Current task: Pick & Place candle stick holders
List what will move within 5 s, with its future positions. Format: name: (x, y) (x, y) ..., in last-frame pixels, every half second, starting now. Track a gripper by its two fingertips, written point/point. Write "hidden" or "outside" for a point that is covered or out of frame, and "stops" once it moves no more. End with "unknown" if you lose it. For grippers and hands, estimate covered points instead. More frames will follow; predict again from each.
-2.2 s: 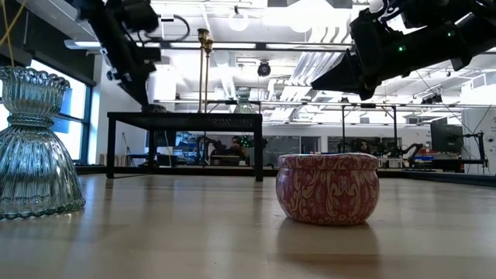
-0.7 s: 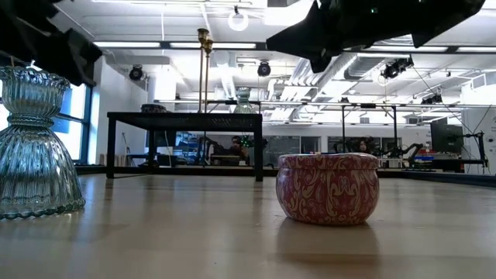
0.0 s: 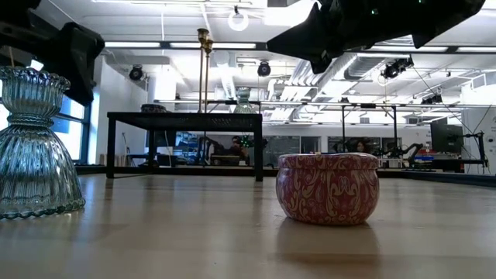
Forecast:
ribbed clear glass candle holder: (32, 144) (32, 140) (84, 128) (183, 130) (216, 147) (218, 154) (215, 157) (215, 157) (215, 157) (215, 157) (226, 130)
robot's left gripper: (89, 98)/outside (84, 111)/(12, 97) (107, 79)/(67, 66) (202, 103)/(196, 98) (221, 133)/(221, 130) (225, 139)/(226, 136) (222, 132)/(223, 127) (203, 99)/(199, 95) (153, 102)/(153, 102) stops
robot's right gripper: (267, 46)/(267, 46) (267, 46)/(267, 46) (267, 46)/(267, 46) (267, 46)/(267, 46) (267, 46)/(267, 46) (267, 46)/(267, 46) (268, 47)/(268, 47) (268, 59)/(268, 59) (232, 132)/(246, 138) (201, 144)/(228, 151) (205, 134)/(214, 137)

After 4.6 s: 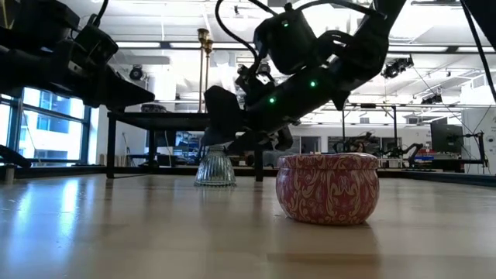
ribbed clear glass candle holder: (215, 157) (228, 123) (241, 90) (247, 93) (245, 95) stops
robot's right gripper: (202, 143)/(226, 150) (203, 115)/(212, 118) (235, 63)/(243, 67) (240, 78)/(247, 82) (237, 83)/(245, 87) (237, 87)/(245, 91) (236, 87)/(248, 92) (233, 79)/(246, 84) (242, 64)/(251, 67) (246, 99)/(248, 99) (248, 98)/(248, 98)

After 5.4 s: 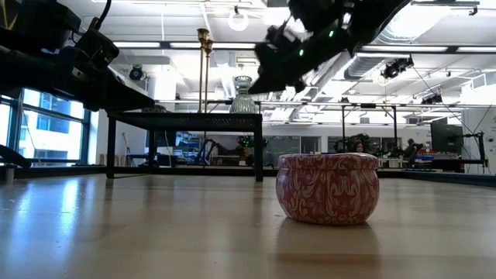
robot's right gripper: (248, 92)/(248, 92) (317, 58)/(317, 58) outside outside outside outside outside outside outside outside outside

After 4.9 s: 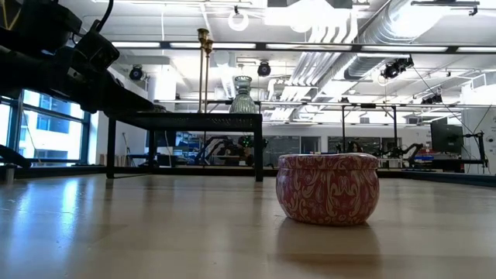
short brass candlestick: hidden hidden hidden (257, 96) (212, 123) (205, 135) (198, 137) (199, 137) (199, 137) (199, 137) (198, 129)
robot's left gripper: (148, 110)/(147, 110) (148, 110)/(148, 110) (148, 110)/(148, 110) (148, 110)/(148, 110) (147, 110)/(147, 110) (145, 109)/(145, 109) (143, 112)/(142, 112) (147, 110)/(147, 110) (170, 109)/(170, 107) (191, 126)/(196, 119) (212, 125)/(216, 123)
robot's right gripper: outside outside outside (261, 53)/(264, 64) (219, 86)/(221, 91) (198, 85)/(203, 90) (193, 41)/(197, 46) (208, 55)/(209, 56) (276, 35)/(276, 36) (282, 25)/(282, 25) (282, 25)/(282, 25)

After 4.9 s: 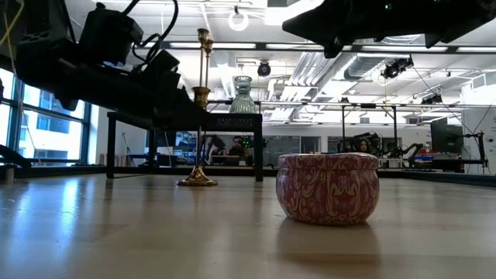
short brass candlestick: (199, 137) (195, 94) (194, 66) (196, 69) (197, 79) stops
robot's left gripper: (210, 125)/(214, 122) (214, 107)/(215, 106) (204, 42)/(205, 42) (206, 69)/(207, 68) (207, 75)/(208, 74) (207, 77)/(207, 77) (207, 77)/(208, 76) (203, 78)/(209, 75) (199, 77)/(205, 74) (197, 71)/(203, 68) (200, 70)/(204, 67)

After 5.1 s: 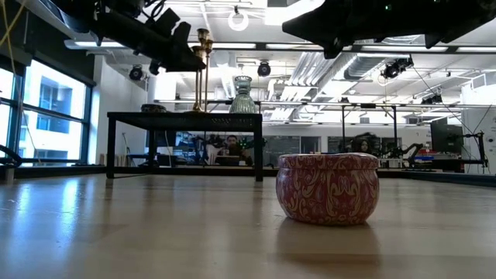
pink patterned candle tin: (328, 189) (328, 189) (328, 189) (328, 189) (328, 189) (328, 189) (328, 189) (328, 189) (311, 177) (270, 147) (228, 116)
robot's left gripper: (201, 69)/(204, 67) (202, 68)/(204, 67) (201, 69)/(205, 67) (189, 62)/(195, 57) (166, 53)/(164, 50) (143, 81)/(142, 81) (143, 83)/(142, 82) (142, 86)/(141, 86) stops
robot's right gripper: (282, 26)/(282, 26) (282, 26)/(282, 26) (282, 26)/(282, 26) (282, 27)/(282, 27) (284, 22)/(284, 22) (307, 44)/(306, 55) (335, 93)/(323, 123) (348, 137)/(327, 143) (349, 200)/(318, 185) (341, 200)/(314, 189) (227, 118)/(233, 126)

